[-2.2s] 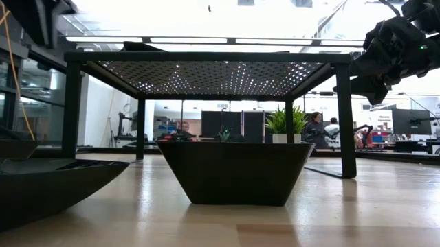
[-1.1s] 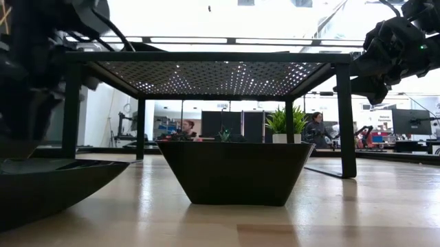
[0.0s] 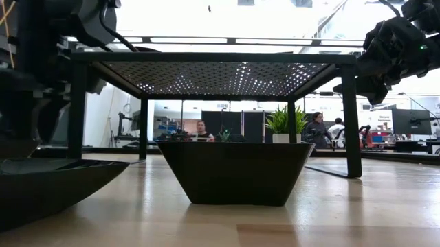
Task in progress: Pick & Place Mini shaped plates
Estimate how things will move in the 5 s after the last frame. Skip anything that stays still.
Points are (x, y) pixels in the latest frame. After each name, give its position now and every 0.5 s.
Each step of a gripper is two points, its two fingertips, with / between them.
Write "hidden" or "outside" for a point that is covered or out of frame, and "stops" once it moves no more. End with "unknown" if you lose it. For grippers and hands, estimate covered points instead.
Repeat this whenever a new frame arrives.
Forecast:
black oval mini plate: hidden hidden hidden hidden hidden hidden (72, 104) (101, 52) (152, 18) (183, 18) (208, 26)
black mini plate: (150, 56) (153, 57) (153, 57) (153, 57) (153, 57) (155, 57) (157, 57) (160, 58) stops
robot's left gripper: (53, 131)/(34, 135) (53, 130)/(36, 137) (46, 138)/(28, 146) (38, 148)/(28, 152) (39, 142)/(37, 143) (44, 133)/(44, 133) (59, 96)/(59, 96) (88, 44)/(88, 44) (133, 1)/(133, 1) (183, 2)/(183, 2) (194, 22)/(194, 22)

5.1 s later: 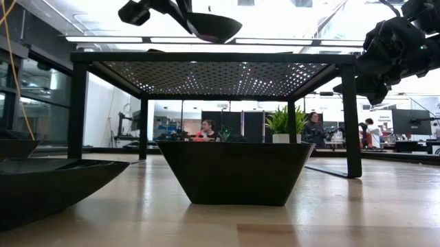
black oval mini plate: (213, 27) (219, 42) (221, 56) (216, 62) hidden hidden hidden hidden hidden hidden hidden
robot's left gripper: (195, 24)/(195, 24) (200, 29)/(200, 29) (207, 46)/(207, 46) (201, 51)/(201, 51) (202, 49)/(201, 49) (203, 50)/(202, 51) (208, 49)/(200, 54) (220, 25)/(212, 32) (170, 8)/(161, 13) (99, 6)/(91, 2) (6, 46)/outside

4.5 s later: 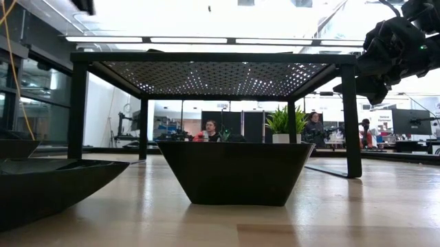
robot's left gripper: (99, 6)/(91, 2) (6, 46)/outside outside outside outside outside outside outside outside outside outside

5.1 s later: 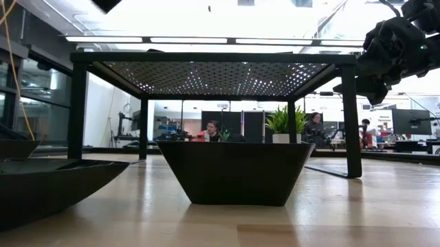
black square mini plate: (104, 1) hidden hidden (250, 1) (257, 20) (265, 39) (268, 47) (270, 50) (270, 55) (270, 58) (270, 58)
robot's left gripper: outside outside outside outside (243, 7)/(243, 8) (256, 28)/(255, 28) (253, 44)/(252, 45) (256, 39)/(256, 40) (259, 37)/(251, 43) (258, 37)/(248, 45) outside/(234, 2)

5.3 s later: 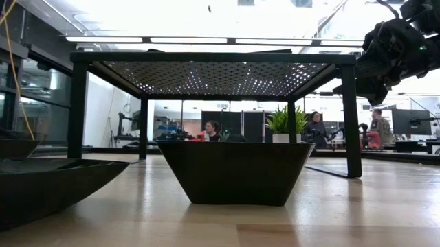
robot's left gripper: outside outside outside outside outside (231, 23)/outside (238, 77)/(222, 81) (234, 113)/(218, 135) (224, 131)/(207, 155) (212, 144)/(204, 153) (204, 151)/(204, 152)

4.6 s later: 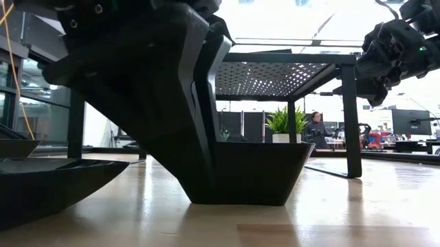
black square mini plate: (236, 172) (245, 171) (297, 86) (320, 1) hidden hidden hidden hidden hidden hidden (220, 12)
robot's left gripper: (211, 145)/(205, 153) (205, 147)/(205, 147) (255, 62)/(255, 62) outside outside outside outside outside outside outside (199, 5)/(199, 5)

